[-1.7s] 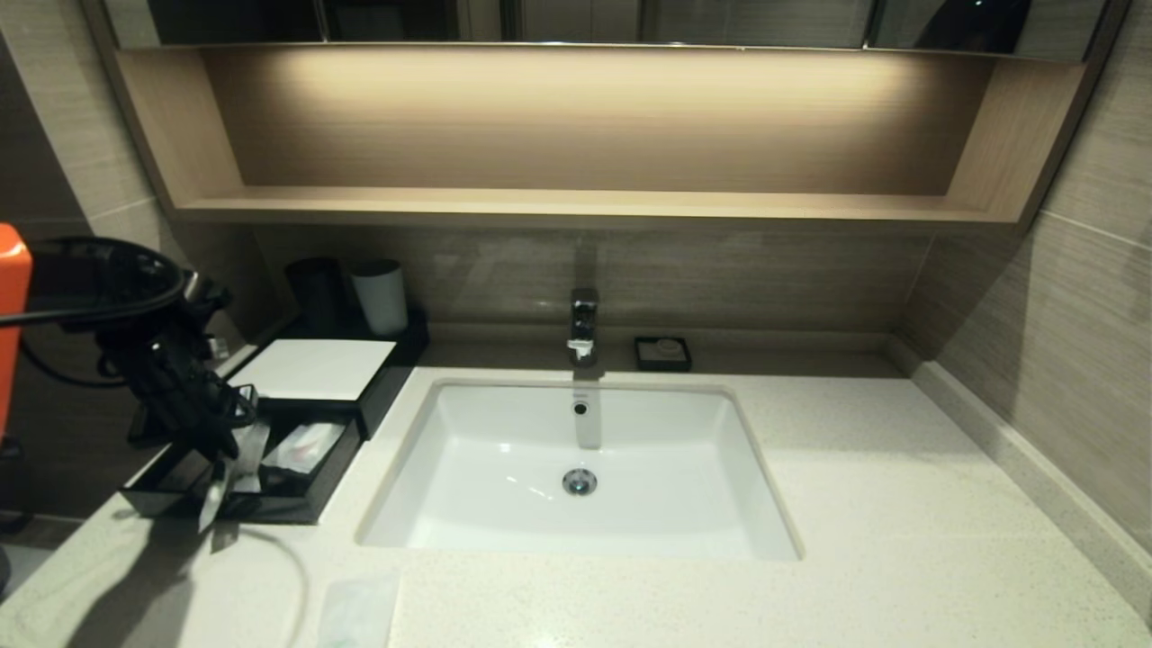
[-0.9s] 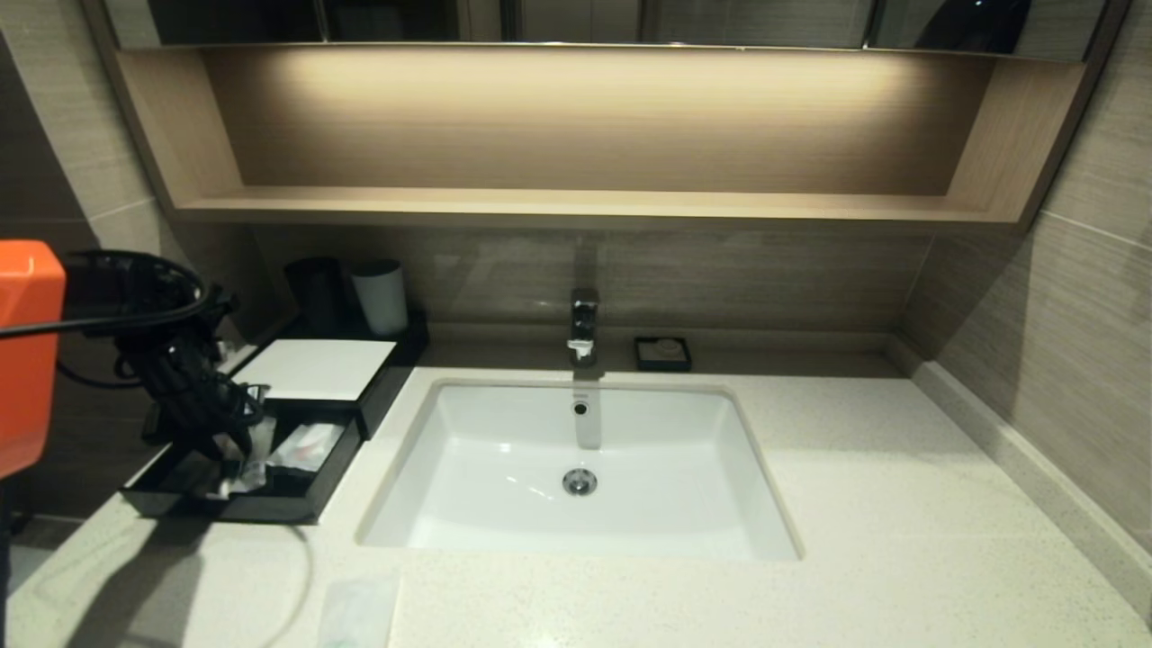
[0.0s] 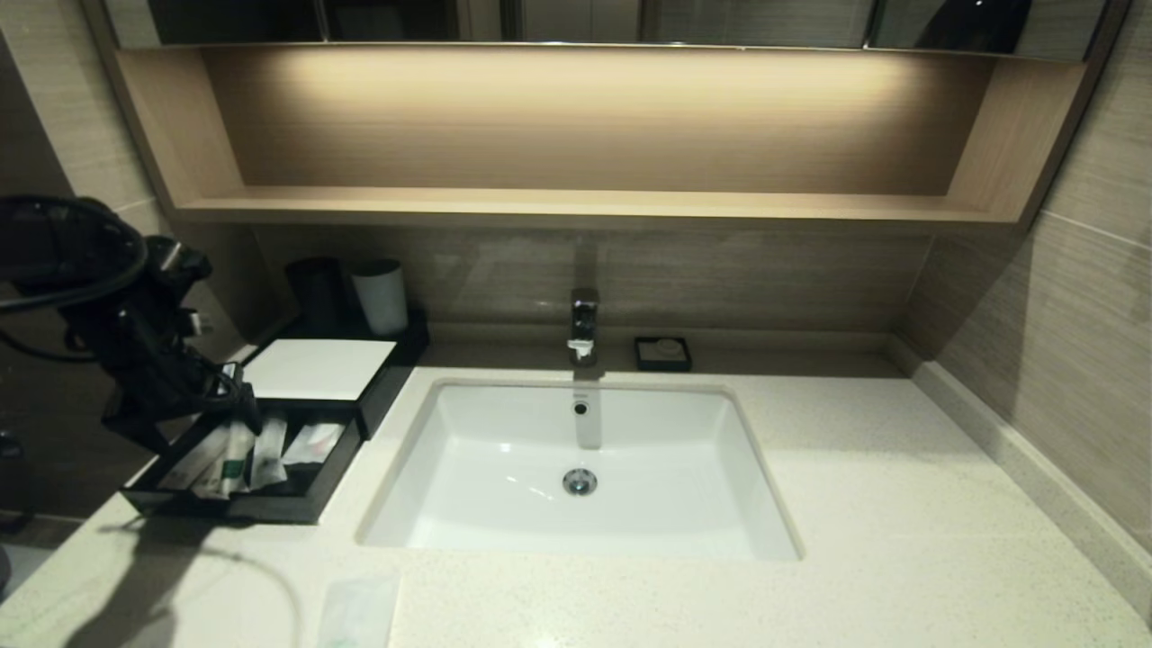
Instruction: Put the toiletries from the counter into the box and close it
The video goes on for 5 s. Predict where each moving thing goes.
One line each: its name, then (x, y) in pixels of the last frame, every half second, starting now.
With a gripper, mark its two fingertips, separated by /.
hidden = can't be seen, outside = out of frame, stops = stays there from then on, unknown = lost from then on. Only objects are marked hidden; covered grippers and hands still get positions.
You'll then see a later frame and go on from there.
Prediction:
flat translucent white sachet: (358, 614) (358, 614) (358, 614) (358, 614) (358, 614) (358, 614) (358, 614) (355, 614) (288, 541) (222, 478) (193, 457)
robot's left gripper: (168, 452)/(257, 434) (193, 489)/(239, 484) (271, 570)/(280, 572) (293, 576)/(355, 594) (280, 602)/(365, 628) (288, 611)/(380, 640) (313, 616)/(363, 632) (335, 625)/(337, 626) (295, 552)/(298, 553) (196, 470)/(199, 470) (180, 450)/(183, 449)

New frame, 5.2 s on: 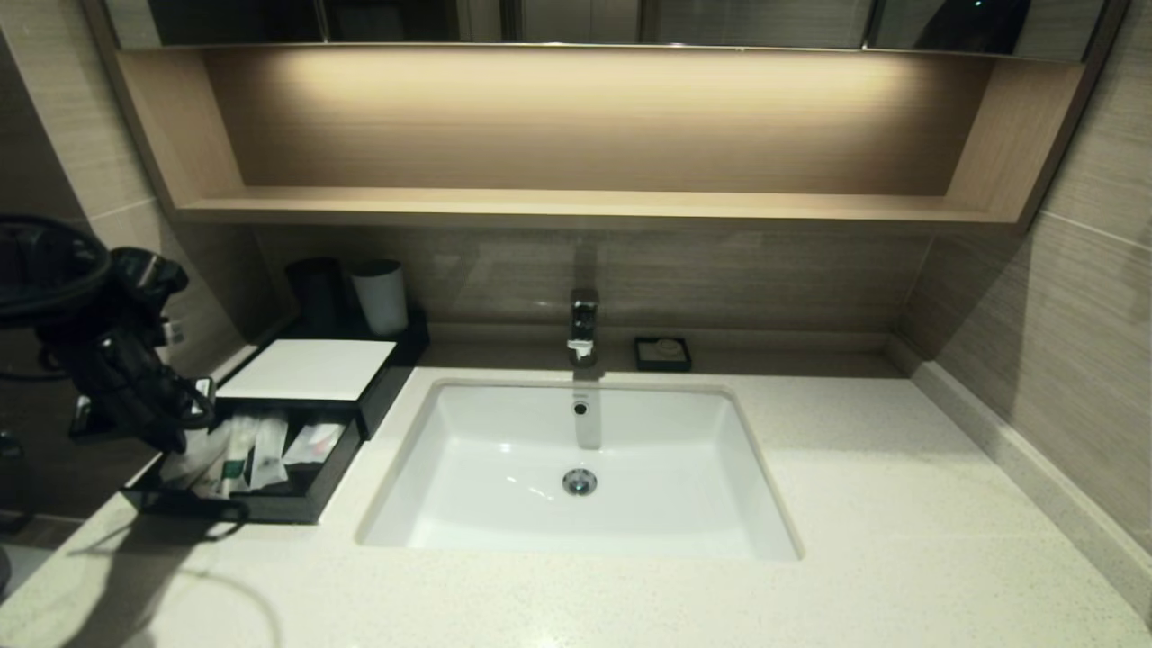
white and green toiletry packet: (236, 455) (236, 455) (236, 455) (236, 455) (237, 455) (239, 454) (241, 454) (247, 446) (254, 435) (262, 423) (268, 412)
flat translucent white sachet: (193, 454) (196, 457) (198, 459) (201, 460) (203, 460) (205, 459) (206, 458) (213, 450) (221, 439) (230, 426) (236, 416)
black box drawer: (250, 461) (250, 461) (250, 461) (250, 461) (251, 461) (251, 461) (252, 461) (258, 453) (266, 441) (276, 428) (292, 408)
robot's left gripper: (176, 452)/(179, 451) (175, 466)/(178, 465) (199, 471)/(208, 470) (166, 462)/(235, 453) (125, 462)/(202, 452) (118, 558)/(121, 558) (141, 560)/(144, 560) (175, 548)/(178, 548) (208, 509)/(210, 509) (221, 473)/(223, 472) (238, 449)/(240, 449)

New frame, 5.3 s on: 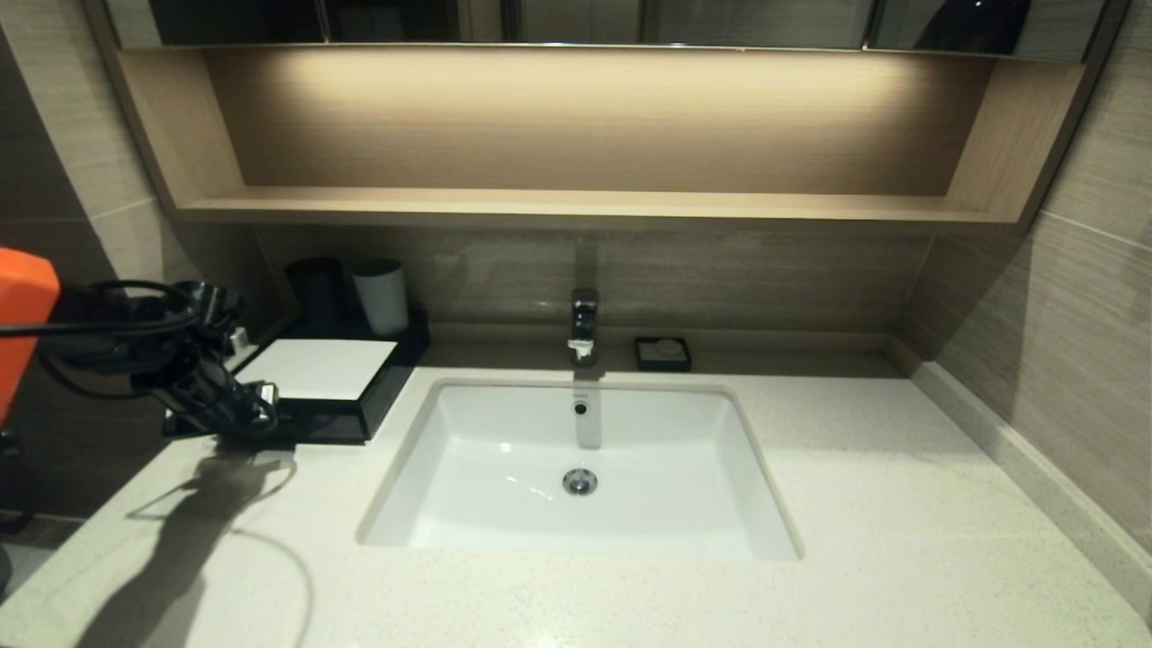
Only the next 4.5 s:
robot's left gripper: (248, 435)/(250, 435) (267, 427)/(270, 427) (220, 444)/(222, 444) (118, 544)/(122, 544) (114, 550)/(118, 549) (33, 567)/(38, 566) outside outside outside outside

